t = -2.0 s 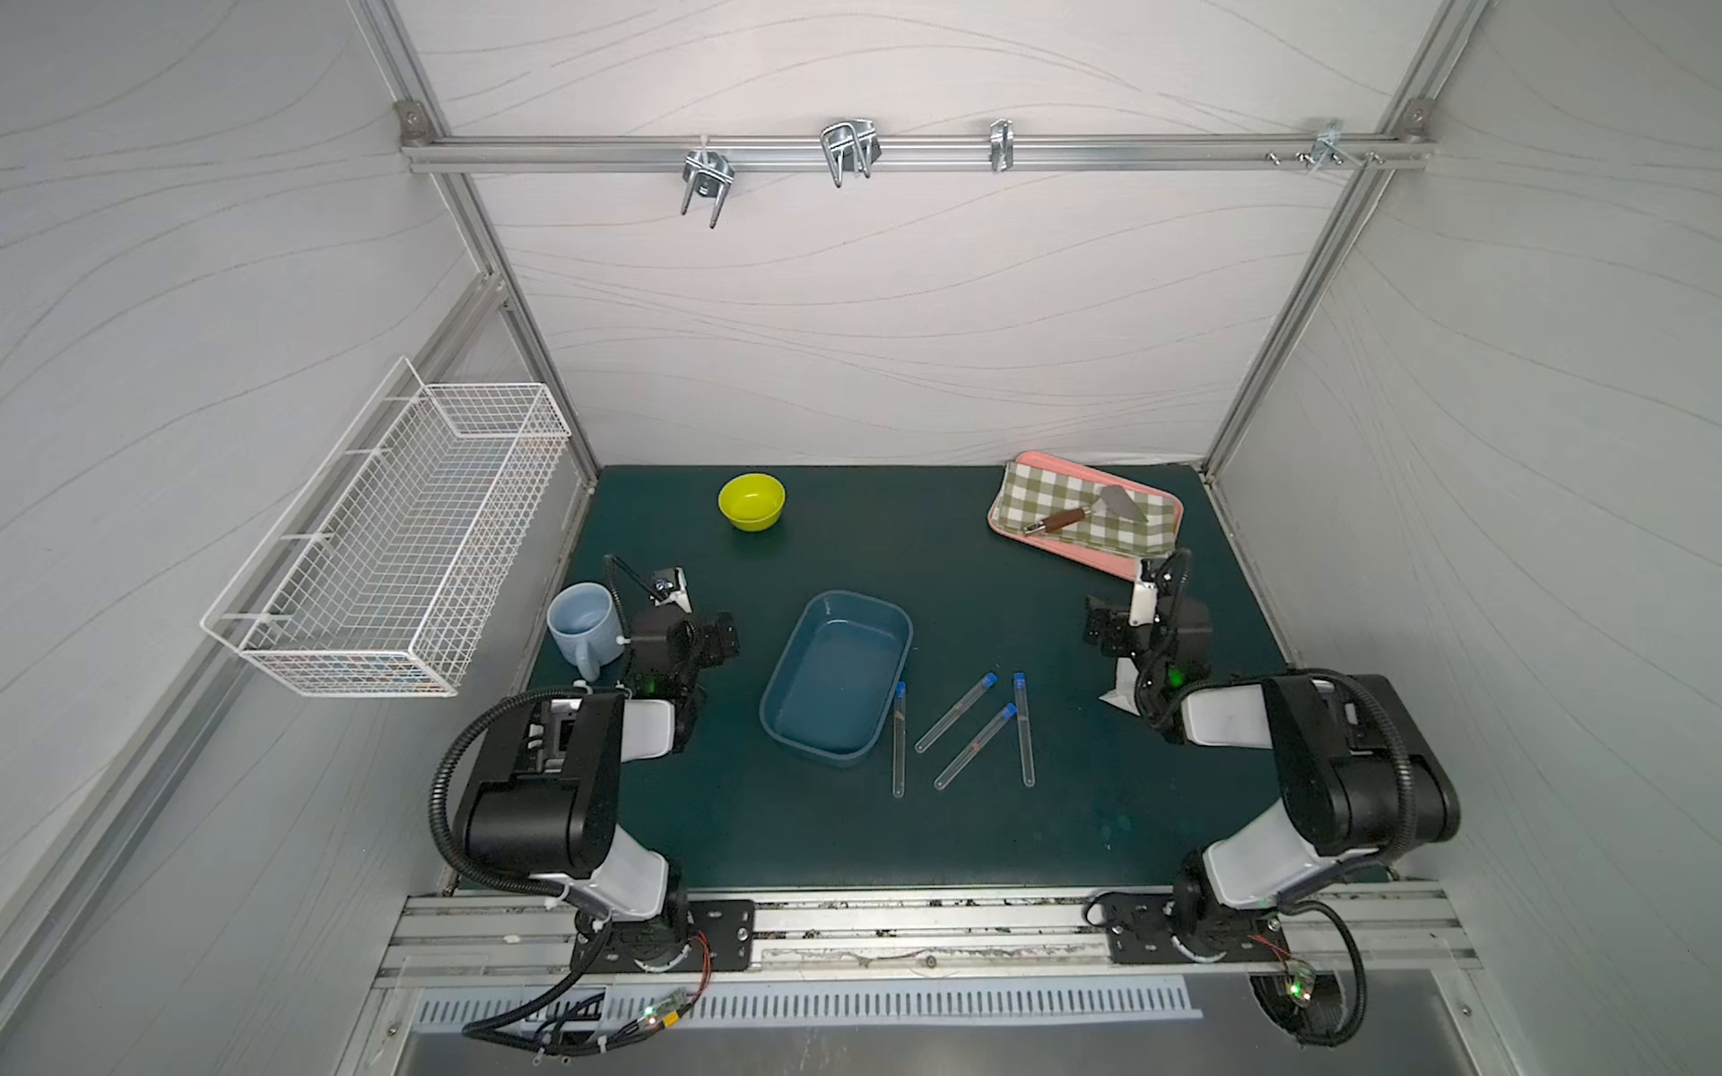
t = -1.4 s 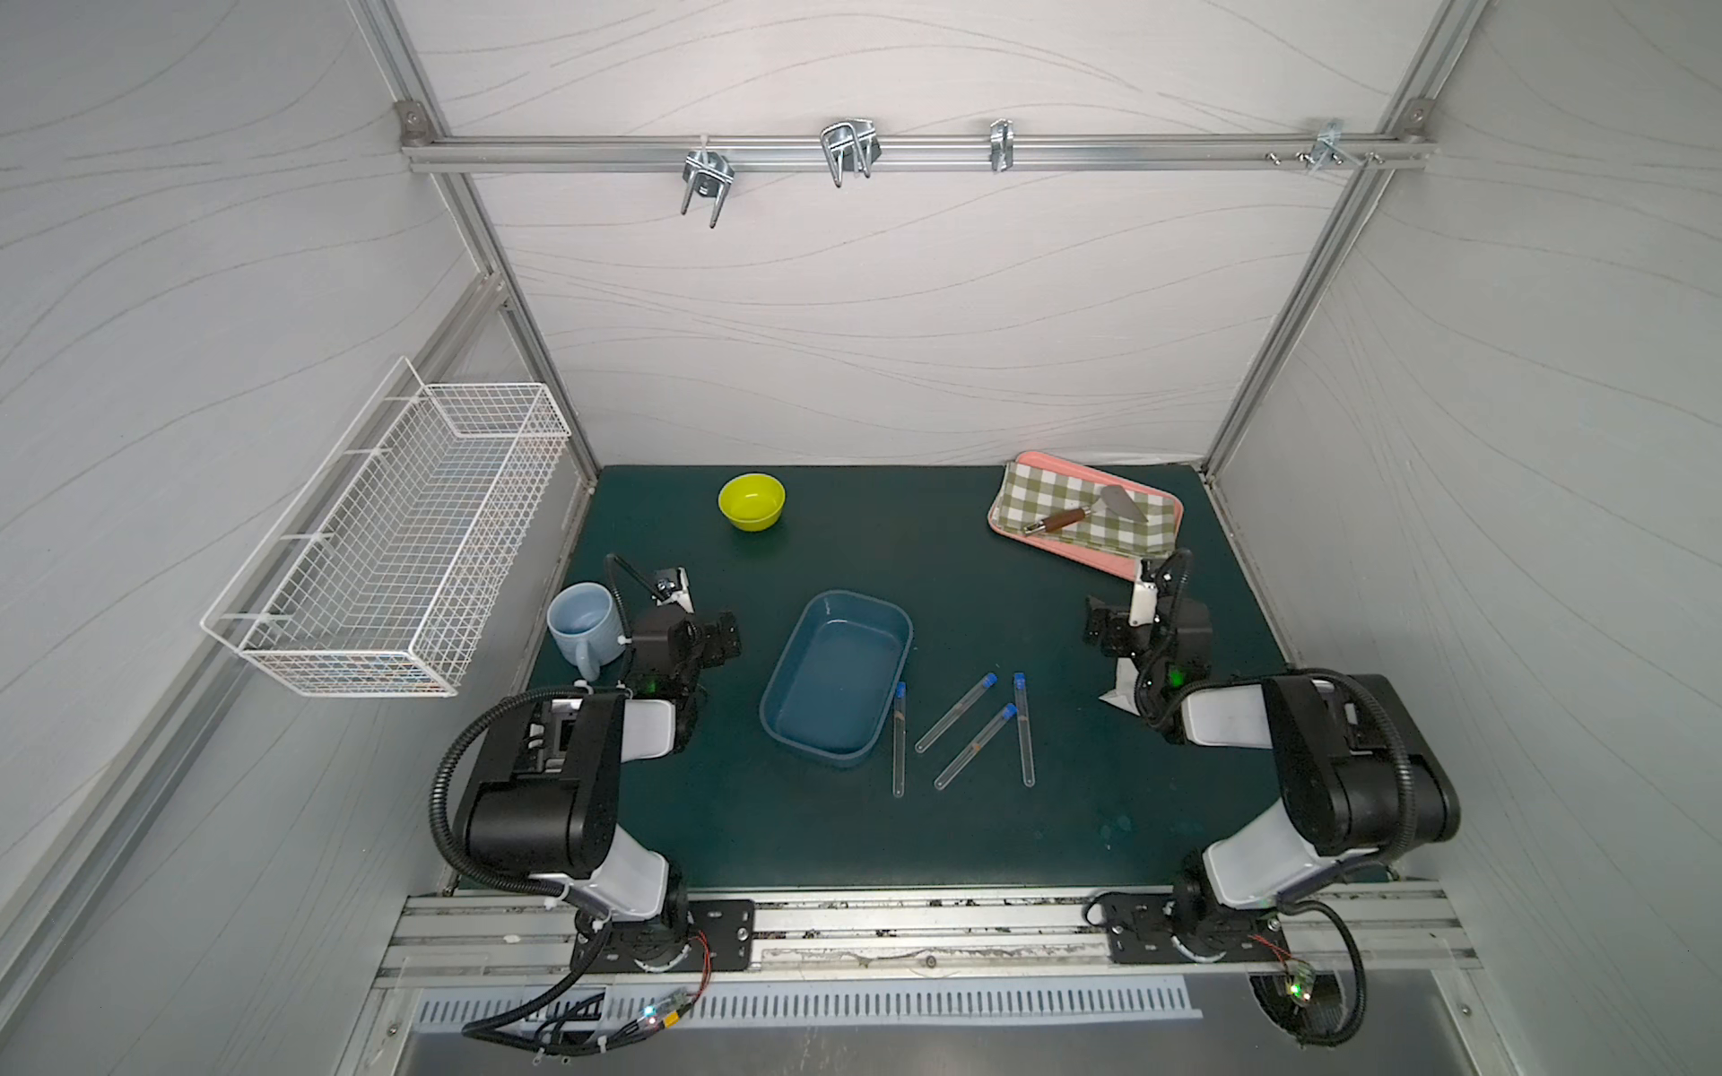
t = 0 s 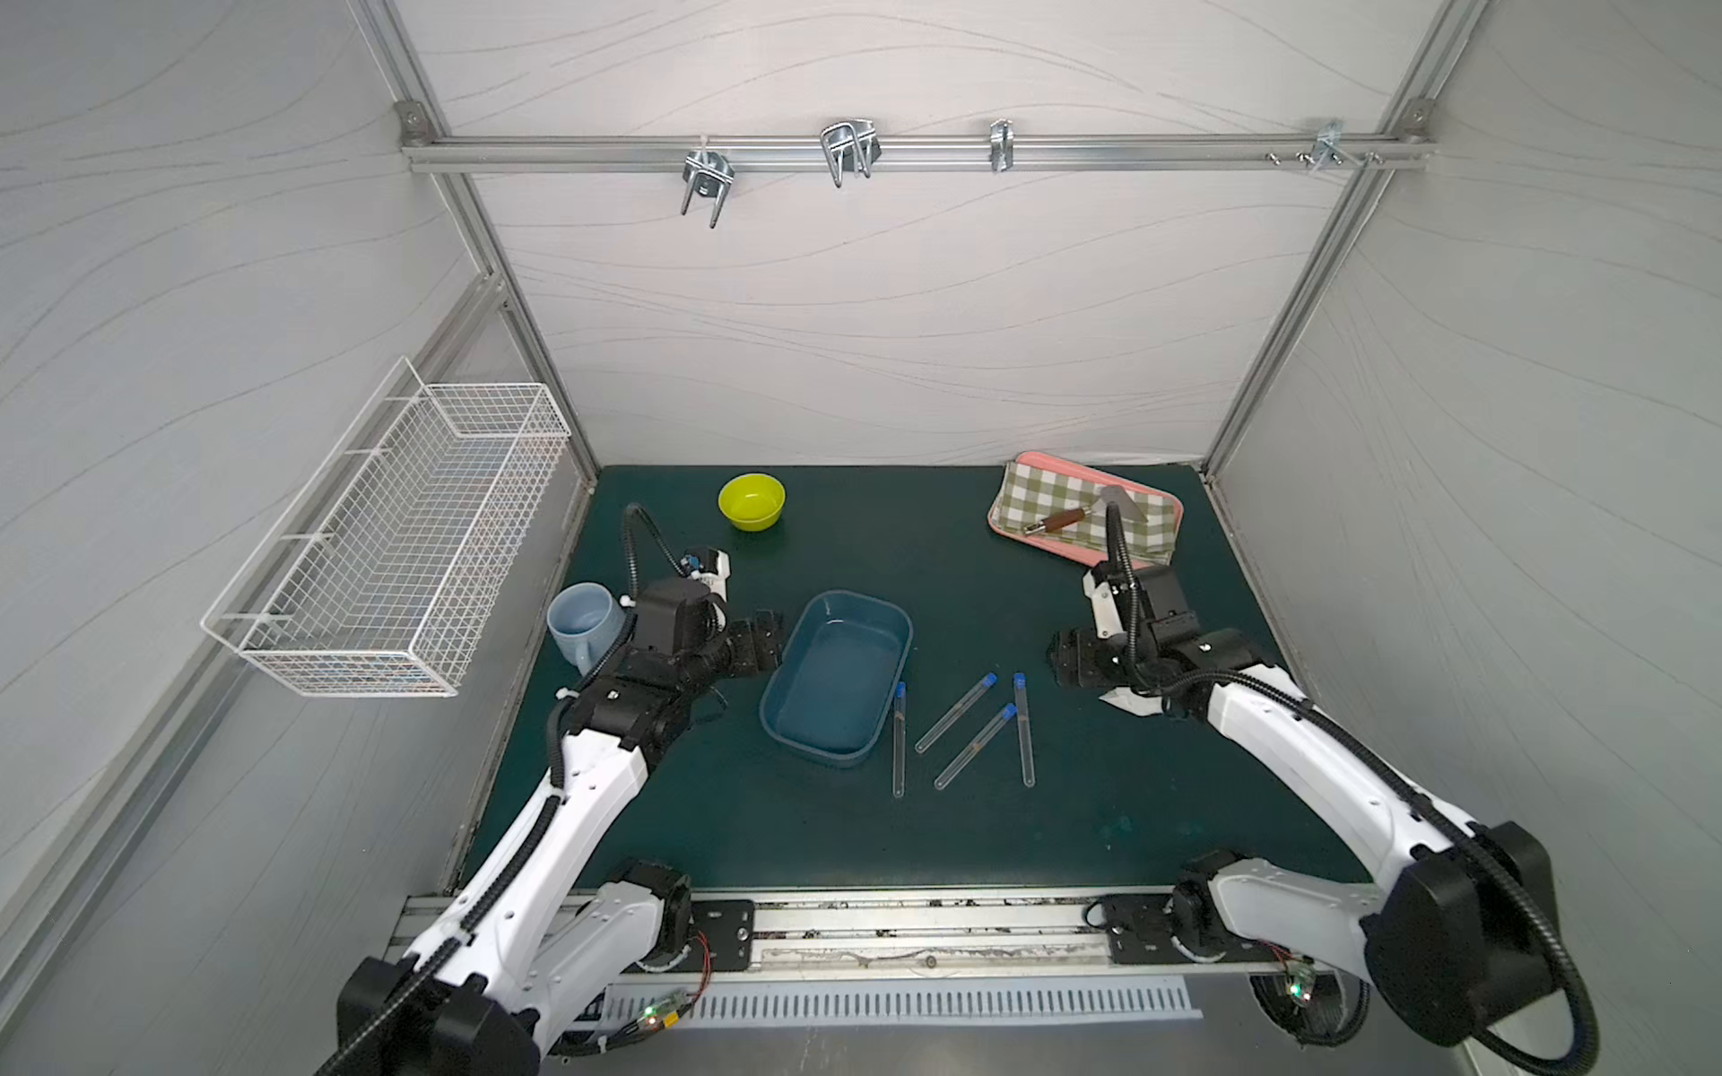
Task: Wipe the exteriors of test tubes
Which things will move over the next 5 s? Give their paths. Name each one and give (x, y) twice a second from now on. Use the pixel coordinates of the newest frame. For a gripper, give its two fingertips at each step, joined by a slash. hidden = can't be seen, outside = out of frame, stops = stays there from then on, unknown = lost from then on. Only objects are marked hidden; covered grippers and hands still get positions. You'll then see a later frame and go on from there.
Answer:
clear test tube with blue cap: (1025, 729) (1025, 729) (1025, 729) (1025, 729) (1025, 729) (1025, 729) (1030, 727) (1028, 656) (1009, 648) (995, 646) (990, 643)
left gripper: (783, 656)/(780, 621) (810, 694)/(810, 656) (831, 710)/(837, 672) (837, 716)/(845, 681) (839, 718)/(848, 683) (842, 716)/(850, 681) (844, 716)/(852, 683) (893, 726)/(901, 699) (958, 737)/(963, 716) (982, 724)/(982, 702) (987, 710)/(982, 694)
right gripper: (1049, 670)/(1052, 638) (1052, 691)/(1055, 659) (1039, 672)/(1044, 643) (1009, 689)/(1017, 662) (1006, 689)/(1025, 675) (1009, 691)/(1028, 683) (1014, 689)/(1026, 683) (1025, 616)/(1030, 605) (1012, 605)/(1014, 594) (995, 603)/(998, 592) (990, 605)/(993, 594)

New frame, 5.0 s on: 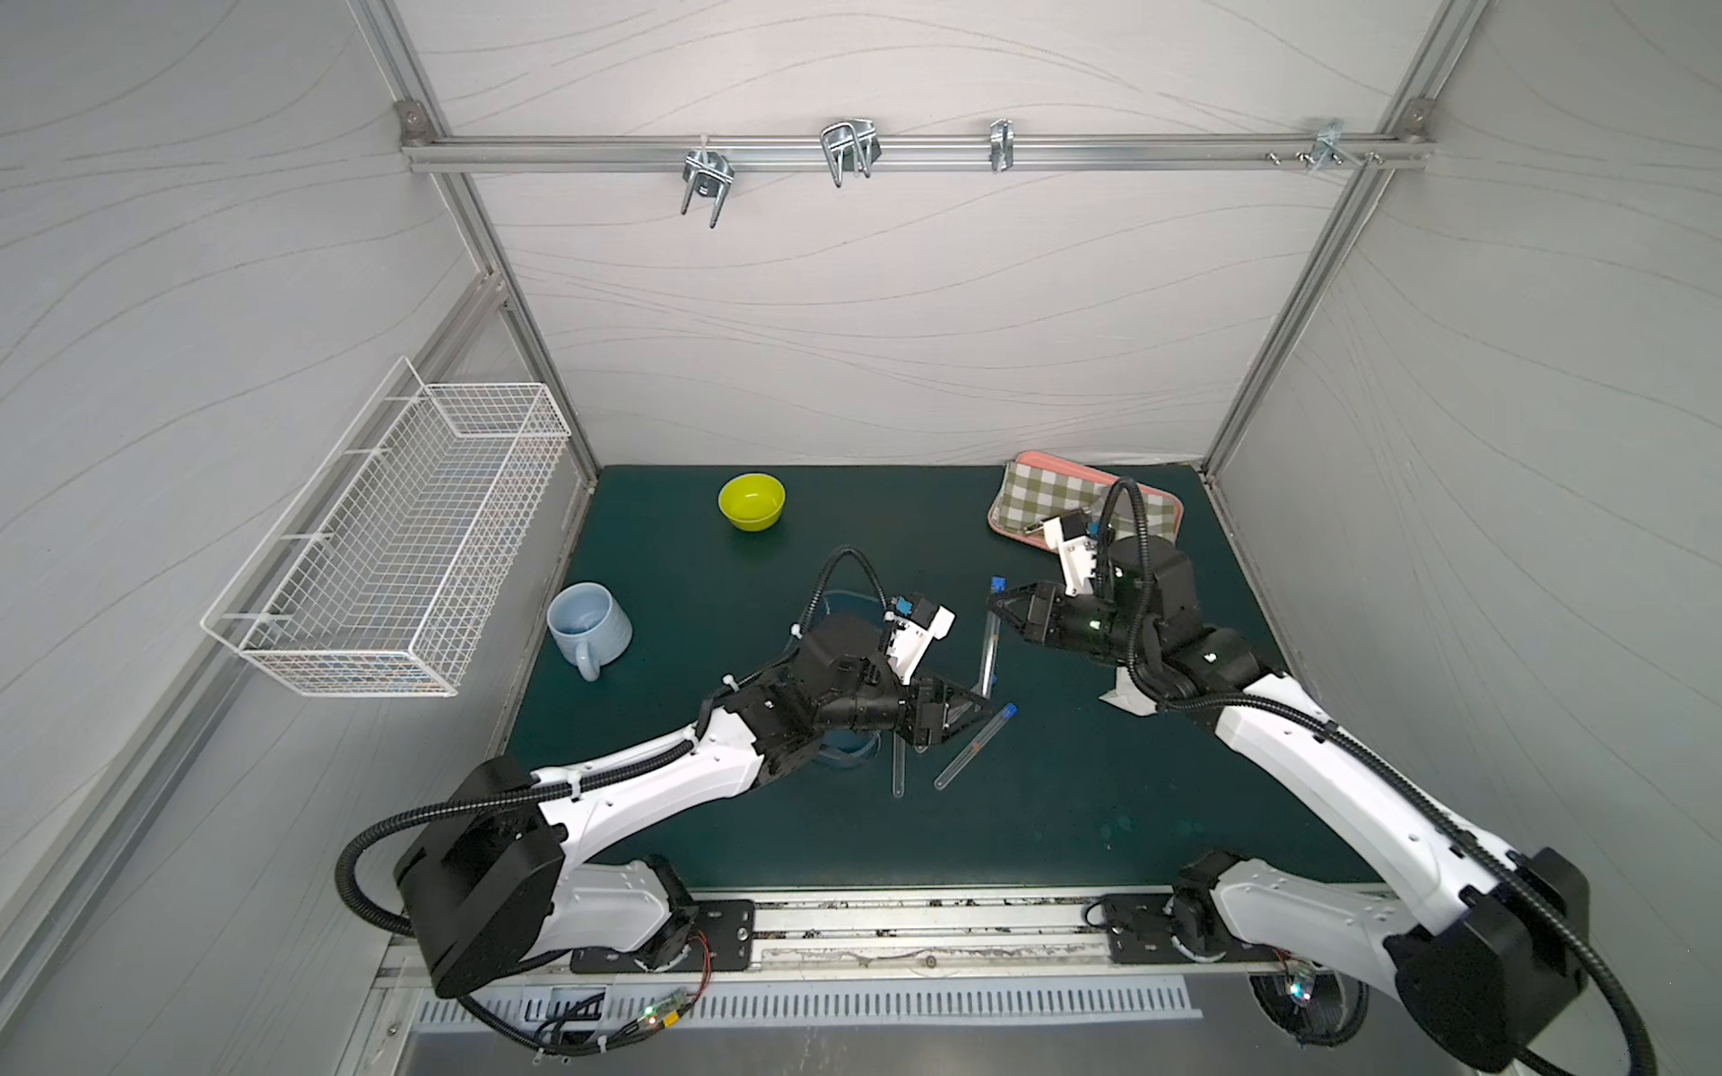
clear test tube with blue cap: (990, 643) (986, 641) (985, 640) (985, 640) (974, 636) (963, 640) (955, 646) (950, 651) stops
left gripper: (987, 710)/(982, 694) (983, 708)/(978, 694) (982, 703)/(979, 694) (982, 702)/(979, 694) (976, 700)/(973, 692) (969, 702)/(966, 694) (961, 710)/(958, 702) (955, 713)/(952, 705) stops
right gripper: (990, 605)/(993, 594) (986, 603)/(988, 592) (985, 605)/(987, 594) (985, 614)/(990, 590) (1062, 592)/(1068, 565) (1109, 670)/(1122, 651) (1114, 689)/(1133, 678) (1098, 683)/(1119, 675) (1094, 681)/(1115, 675) (1092, 693)/(1117, 685) (1102, 712)/(1124, 699)

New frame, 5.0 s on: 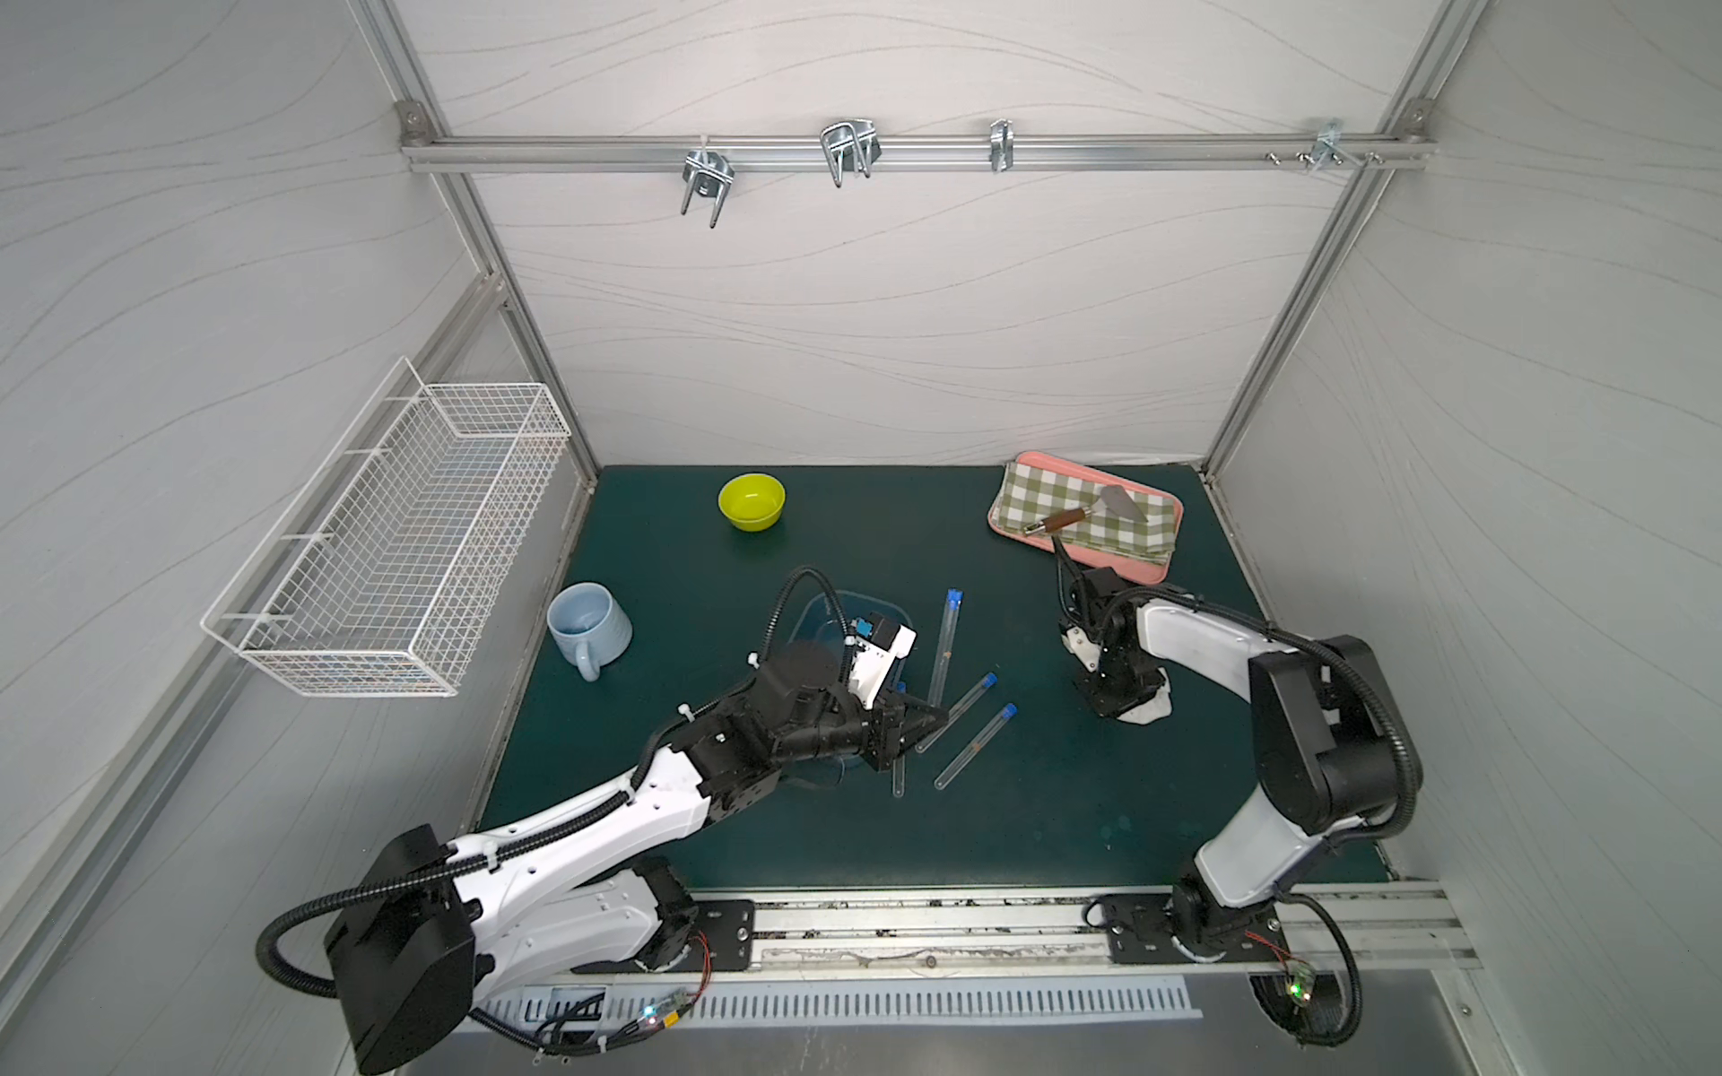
clear test tube with blue cap: (942, 656) (942, 656) (942, 656) (943, 656) (957, 653) (982, 640) stops
white wipe: (1141, 691) (1145, 691) (1119, 675) (1077, 649) (1050, 620) (987, 632) (985, 626) (985, 625) (985, 627) (980, 629) (971, 626)
left gripper: (947, 718)/(944, 710) (945, 720)/(942, 712) (944, 721)/(942, 713) (945, 720)/(943, 712) (960, 712)/(957, 704) (982, 699)/(979, 691) stops
right gripper: (1103, 713)/(1125, 699) (1109, 715)/(1121, 707) (1095, 669)/(1103, 665) (1070, 624)/(1075, 619) (1054, 593)/(1056, 584) (1003, 602)/(1005, 594) (984, 591)/(987, 581) (970, 586)/(972, 573) (966, 586)/(969, 566) (985, 575)/(985, 551) (968, 644)/(973, 621)

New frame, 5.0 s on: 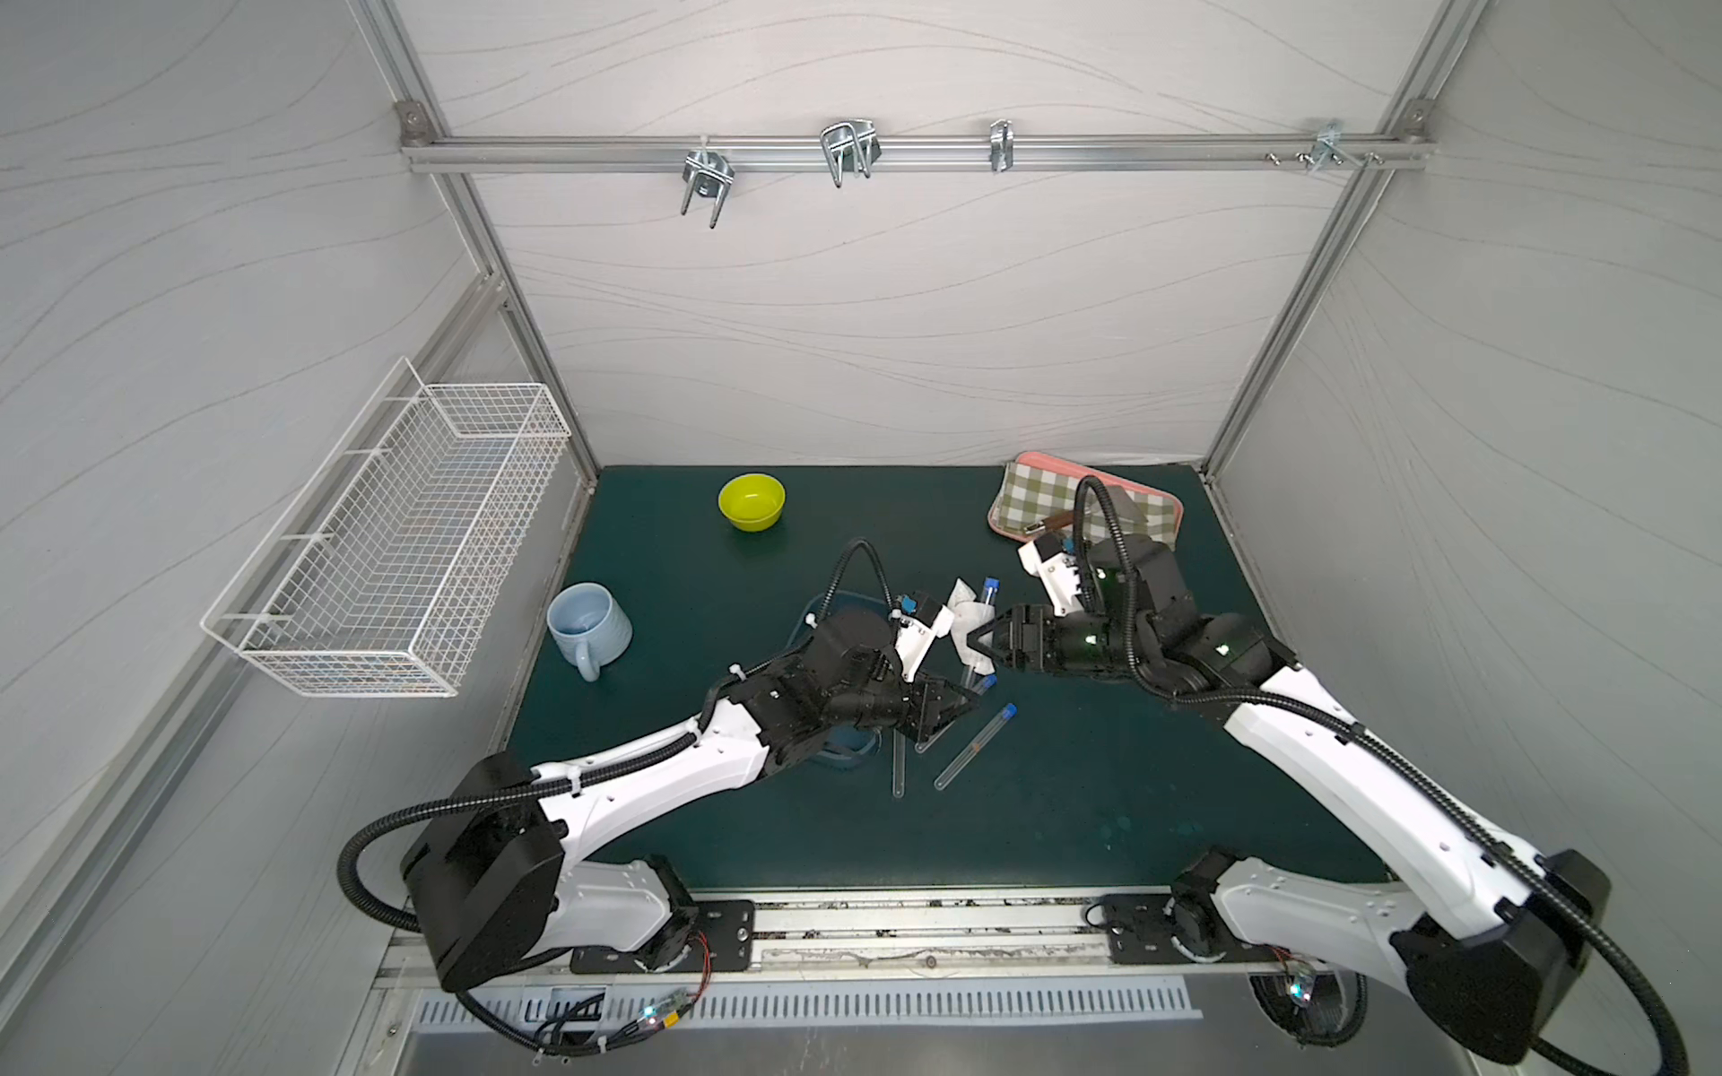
white wipe: (971, 627) (963, 616) (963, 616) (958, 633) (962, 616) (963, 611) (959, 613) (950, 640) (950, 638) (956, 601) (960, 592)
right gripper: (969, 646)/(974, 621) (955, 627)/(961, 611) (952, 619)/(955, 608) (941, 634)/(944, 625) (941, 614)/(944, 606) (941, 609)/(944, 601) (938, 614)/(941, 606) (928, 642)/(931, 633) (928, 638)/(931, 630) (936, 600)/(939, 592) (939, 589)/(942, 581)

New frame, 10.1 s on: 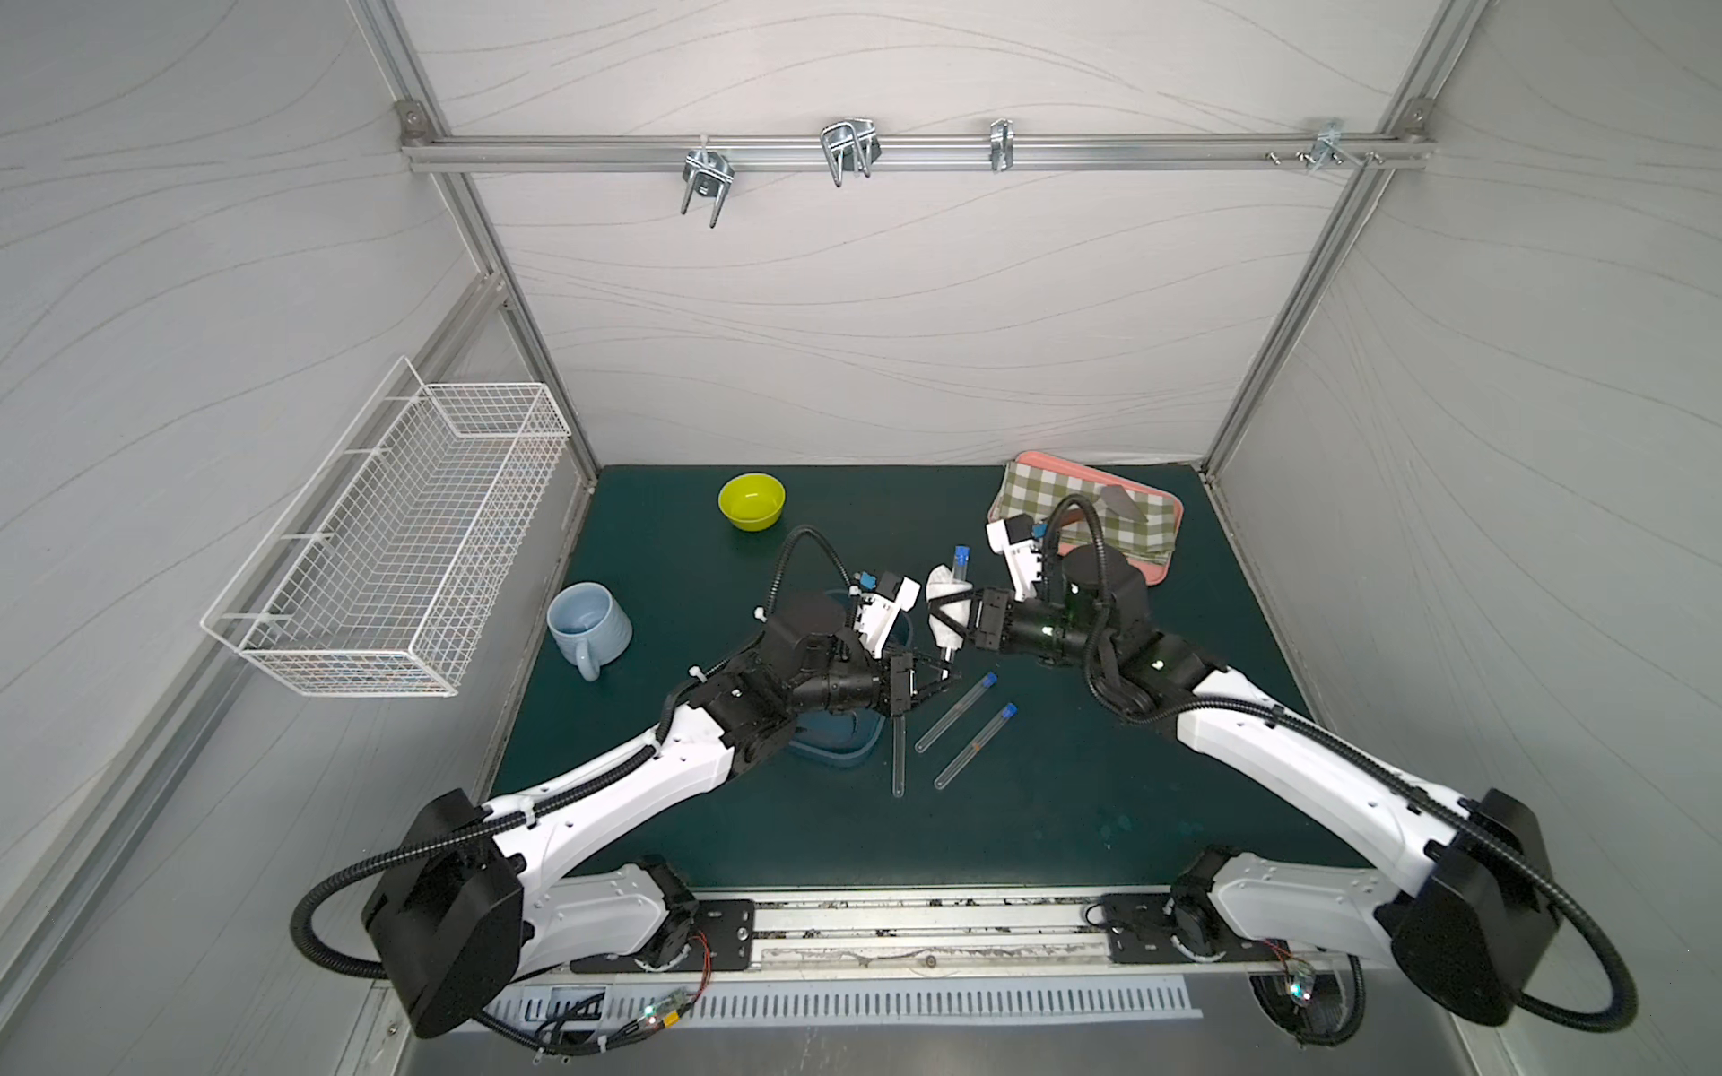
right gripper: (926, 605)/(928, 597) (934, 605)/(936, 597) (931, 586)/(934, 578) (927, 603)/(930, 595) (928, 619)/(930, 610) (923, 633)/(926, 625) (923, 640)/(926, 632) (923, 603)/(926, 594) (915, 643)/(917, 635) (920, 619)/(923, 611) (920, 586)/(923, 578)

